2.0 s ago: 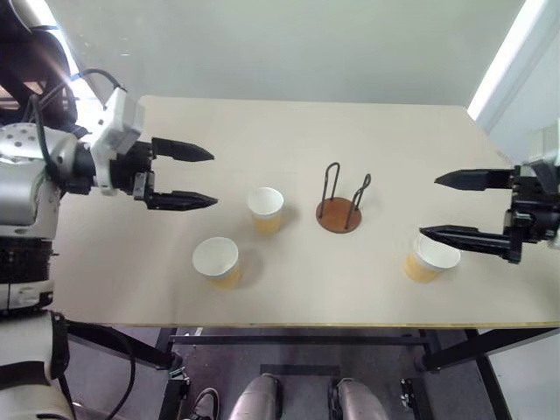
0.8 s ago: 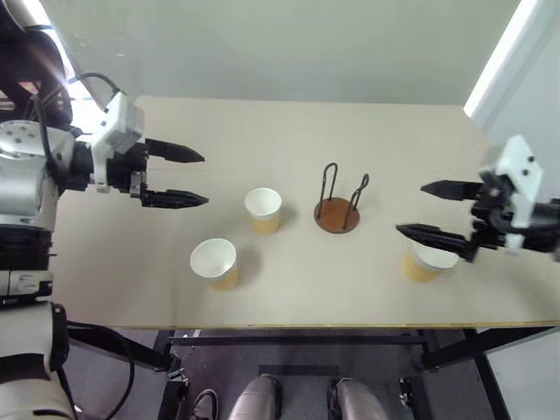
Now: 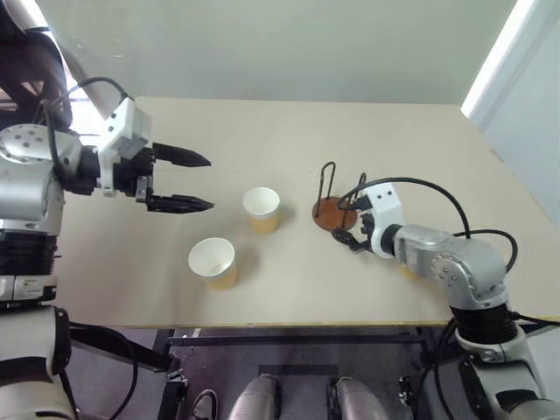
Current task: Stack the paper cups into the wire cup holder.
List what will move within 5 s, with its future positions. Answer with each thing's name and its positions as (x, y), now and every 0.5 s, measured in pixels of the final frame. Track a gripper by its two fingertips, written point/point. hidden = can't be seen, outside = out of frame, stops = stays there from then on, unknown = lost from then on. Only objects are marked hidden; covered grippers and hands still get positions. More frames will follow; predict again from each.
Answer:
wire cup holder with wooden base: (340, 202) (339, 202) (330, 225) (306, 260) (300, 269) (301, 274) stops
yellow and white paper cup: (431, 257) (431, 257) (431, 257) hidden (431, 257) (431, 257) (431, 257) (431, 257) (430, 256) (418, 253) (417, 252)
left gripper: (212, 165)/(214, 206) (209, 165)/(212, 207) (209, 167)/(212, 209) (211, 165)/(213, 207) (212, 166)/(214, 208) (212, 164)/(214, 206) (209, 156)/(212, 199) (229, 192)/(219, 240) (225, 206)/(213, 254) (204, 164)/(193, 214) (196, 173)/(188, 220)
right gripper: (347, 207)/(332, 232) (339, 192)/(331, 207) (335, 228)/(331, 231) (313, 259)/(311, 265) (307, 270)/(305, 275) (309, 262)/(302, 289) (403, 234)/(392, 278) (428, 242)/(421, 289) (420, 255)/(416, 282) (414, 263)/(415, 268) (415, 262)/(414, 267)

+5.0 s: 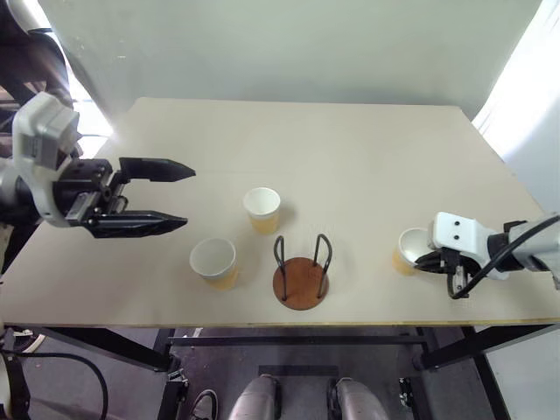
yellow and white paper cup: (417, 252) (417, 252) (417, 252) (417, 237) (328, 215) (302, 229) (299, 243) (292, 249) (292, 266) stops
left gripper: (196, 173)/(188, 220) (197, 172)/(190, 220) (200, 171)/(193, 220) (199, 176)/(192, 224) (184, 185)/(179, 228) (181, 188)/(176, 231) (183, 189)/(178, 232) (182, 189)/(178, 233) (175, 207)/(171, 254) (187, 242)/(175, 289) (204, 250)/(189, 296)
right gripper: (415, 262)/(414, 267) (411, 256)/(408, 275) (409, 253)/(403, 277) (417, 240)/(407, 252) (330, 217)/(319, 231) (305, 230)/(293, 247) (302, 244)/(290, 261) (290, 246)/(289, 263) (332, 214)/(335, 240) (396, 199)/(400, 234) (402, 209)/(407, 260)

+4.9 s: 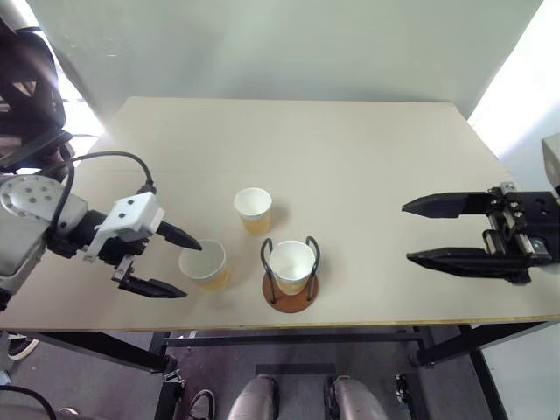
wire cup holder with wooden base: (291, 277) (291, 277) (291, 277) (297, 276) (302, 279) (307, 282) stops
yellow and white paper cup: (292, 266) (292, 266) (292, 266) (299, 266) (305, 269) stops
yellow and white paper cup: (205, 266) (205, 266) (207, 264) (221, 198) (265, 203) (309, 208) (311, 227) (312, 241) (312, 243) (311, 249) (309, 261)
yellow and white paper cup: (254, 211) (254, 211) (254, 211) (263, 209) (267, 211) (271, 213) stops
left gripper: (202, 249)/(187, 295) (212, 255)/(195, 299) (220, 262)/(213, 294) (222, 210)/(229, 218) (262, 211)/(267, 225) (303, 213)/(305, 232) (304, 232)/(304, 251) (304, 244)/(301, 262) (303, 246)/(300, 264) (306, 236)/(295, 260) (306, 189)/(285, 224)
right gripper: (402, 209)/(406, 255) (404, 208)/(409, 277) (404, 208)/(406, 276) (435, 212)/(433, 283) (442, 217)/(430, 287) (450, 221)/(426, 292) (451, 225)/(421, 297) (452, 228)/(418, 298) stops

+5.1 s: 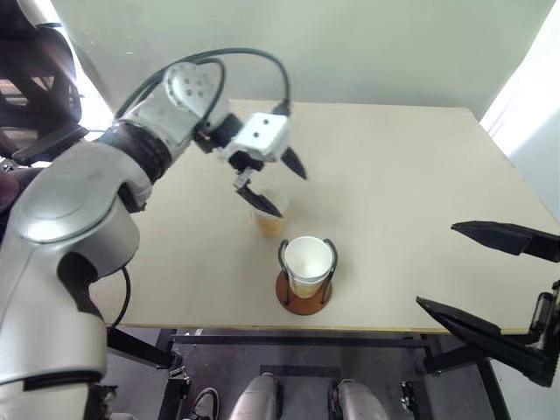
yellow and white paper cup: (271, 213) (275, 213) (277, 213) (276, 205) (361, 154) (330, 216) (323, 230) (320, 231) (314, 236) (315, 243) (318, 261)
left gripper: (306, 179)/(283, 217) (291, 195)/(271, 229) (277, 215)/(264, 241) (276, 207)/(276, 215) (347, 156)/(350, 170) (318, 221)/(316, 232) (312, 236)/(308, 246) (309, 237)/(305, 248) (303, 240)/(299, 252) (303, 247)/(298, 258) (312, 251)/(291, 262)
right gripper: (451, 228)/(416, 298) (443, 229)/(414, 300) (439, 231)/(414, 302) (457, 234)/(427, 301) (478, 224)/(442, 293) (481, 233)/(440, 301) (484, 235)/(441, 303) (484, 234)/(442, 302) (484, 232)/(441, 300) (482, 232)/(439, 300) (479, 233)/(438, 301)

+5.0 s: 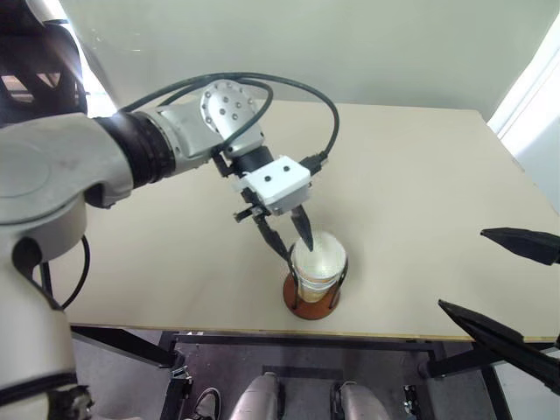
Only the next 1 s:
left gripper: (312, 251)/(291, 262) (347, 186)/(309, 232) (207, 158)/(209, 188)
right gripper: (479, 233)/(438, 301) (477, 230)/(437, 296) (506, 206)/(476, 254)

